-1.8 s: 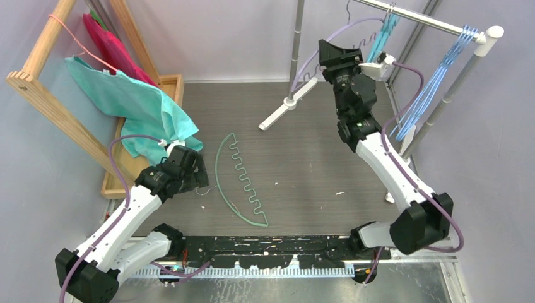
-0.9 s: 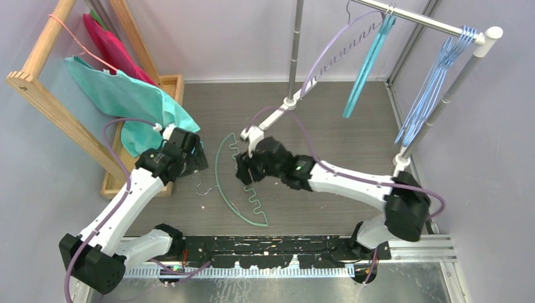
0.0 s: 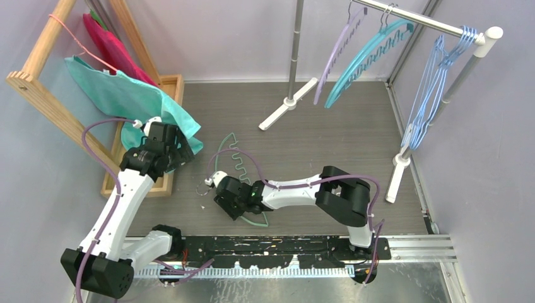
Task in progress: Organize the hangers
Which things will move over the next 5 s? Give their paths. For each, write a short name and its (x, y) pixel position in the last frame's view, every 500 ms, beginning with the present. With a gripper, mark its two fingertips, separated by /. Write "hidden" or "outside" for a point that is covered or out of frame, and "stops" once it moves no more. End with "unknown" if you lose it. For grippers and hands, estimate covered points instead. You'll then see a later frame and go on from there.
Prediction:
green plastic hanger: (236, 182) (249, 171) (256, 158) (257, 134) (274, 110) (294, 73) (302, 43) (310, 35) (318, 35) (320, 37) (318, 41)
lilac plastic hanger: (341, 50) (342, 50) (342, 49) (340, 49) (339, 48) (340, 45) (341, 44) (339, 46) (338, 45) (331, 49) (328, 51)
robot's left gripper: (163, 167)/(188, 156) (162, 167)/(187, 155) (161, 170)/(186, 157) (162, 171)/(187, 159) (165, 173)/(190, 162) (165, 174)/(190, 163) (165, 174)/(190, 164) (165, 179)/(191, 169) (166, 179)/(191, 170) (167, 179)/(193, 169) (171, 184)/(195, 174)
robot's right gripper: (230, 212)/(235, 206) (234, 206)/(234, 206) (251, 174)/(251, 174) (243, 157)/(243, 157) (266, 128)/(266, 128) (268, 95)/(269, 95) (282, 50)/(282, 50) (296, 33)/(296, 34) (305, 37)/(307, 40) (281, 56)/(294, 68) (252, 154)/(275, 148)

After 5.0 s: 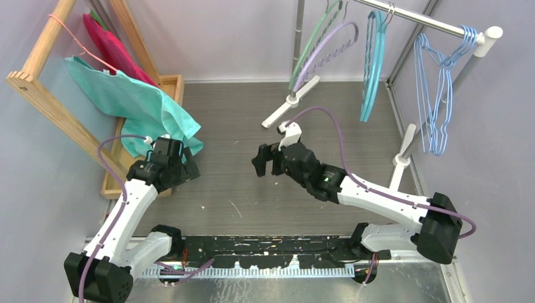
lilac plastic hanger: (329, 51) (340, 46) (335, 51) (336, 51) (338, 49) (339, 46) (337, 46) (341, 45) (335, 47) stops
robot's right gripper: (254, 159)/(277, 152) (262, 171)/(284, 161) (264, 175)/(286, 165) (266, 177)/(288, 167) (267, 178)/(289, 168) stops

